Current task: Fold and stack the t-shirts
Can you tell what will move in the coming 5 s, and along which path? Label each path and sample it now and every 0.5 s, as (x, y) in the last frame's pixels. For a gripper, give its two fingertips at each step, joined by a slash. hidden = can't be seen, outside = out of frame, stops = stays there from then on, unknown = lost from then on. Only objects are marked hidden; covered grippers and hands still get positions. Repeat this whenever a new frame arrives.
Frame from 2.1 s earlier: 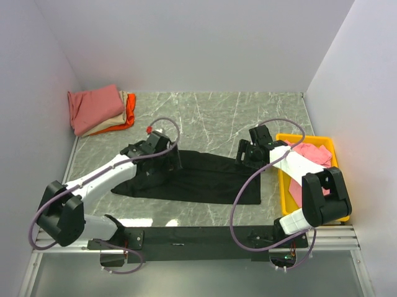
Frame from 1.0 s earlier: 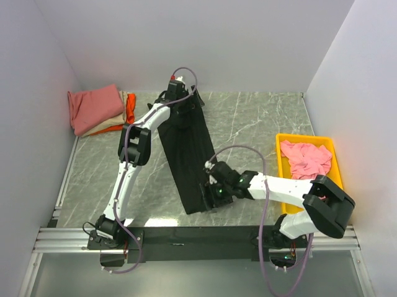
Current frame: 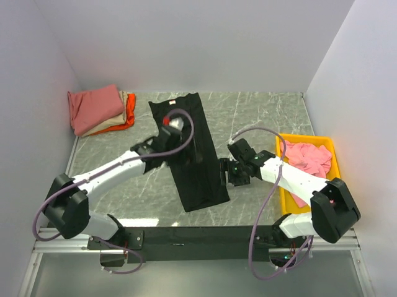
black t-shirt: (189, 149) (189, 149) (189, 149) (189, 151) (190, 154) (189, 153) (187, 143) (185, 139) stops
robot's left gripper: (182, 161)/(201, 158) (174, 205)/(186, 201) (182, 208)/(192, 205) (185, 211)/(185, 211) (184, 219)/(184, 219) (185, 204)/(185, 204) (178, 167)/(178, 167) (173, 148)/(173, 148) (165, 147)/(171, 144) (154, 151)/(171, 140) (137, 173)/(153, 160)
robot's right gripper: (219, 185)/(233, 185) (219, 193)/(230, 193) (219, 194)/(228, 194) (228, 199)/(228, 199) (229, 209)/(229, 209) (225, 191)/(225, 191) (213, 154)/(213, 154) (207, 137)/(207, 137) (206, 137)/(209, 137) (197, 142)/(209, 142) (180, 151)/(192, 149)

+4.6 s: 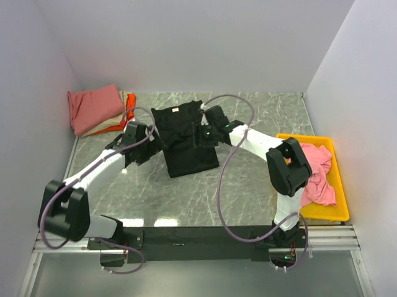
black t-shirt: (185, 138) (185, 138) (185, 138) (185, 138) (187, 146) (190, 156) (193, 163) (192, 154) (191, 150) (188, 146) (187, 145)
robot's left gripper: (149, 158)/(166, 147) (136, 174)/(152, 161) (140, 174)/(156, 161) (162, 182)/(176, 174) (172, 176)/(176, 174) (175, 184)/(175, 184) (179, 198)/(179, 198) (171, 166)/(171, 166) (164, 145)/(164, 145) (162, 136)/(163, 135) (150, 141)/(166, 130)
robot's right gripper: (190, 147)/(202, 146) (178, 147)/(190, 145) (176, 121)/(189, 119) (215, 151)/(229, 153) (213, 165)/(220, 167) (220, 176)/(220, 176) (230, 188)/(230, 188) (222, 151)/(222, 151) (214, 130)/(214, 130) (208, 124)/(209, 124) (207, 122)/(223, 125)

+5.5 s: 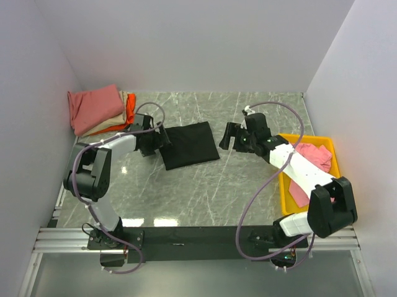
black t-shirt: (188, 145) (185, 143) (167, 130) (138, 111) (117, 100) (108, 98) (104, 101) (103, 101) (102, 101) (103, 104) (105, 106)
robot's left gripper: (155, 153)/(172, 145) (166, 144)/(166, 144) (153, 122)/(153, 122) (123, 88)/(123, 88) (105, 76)/(105, 76) (84, 89)/(84, 89) (77, 95)/(79, 95) (62, 99)/(82, 92) (84, 74)/(104, 64) (115, 108)/(131, 99) (118, 111)/(133, 101)
robot's right gripper: (220, 145)/(237, 147) (226, 145)/(244, 147) (231, 146)/(249, 149) (233, 146)/(251, 149) (234, 148)/(252, 151) (237, 147)/(256, 150) (238, 147)/(257, 151) (238, 147)/(257, 151) (240, 146)/(259, 150) (240, 150)/(260, 154) (239, 151)/(258, 155)

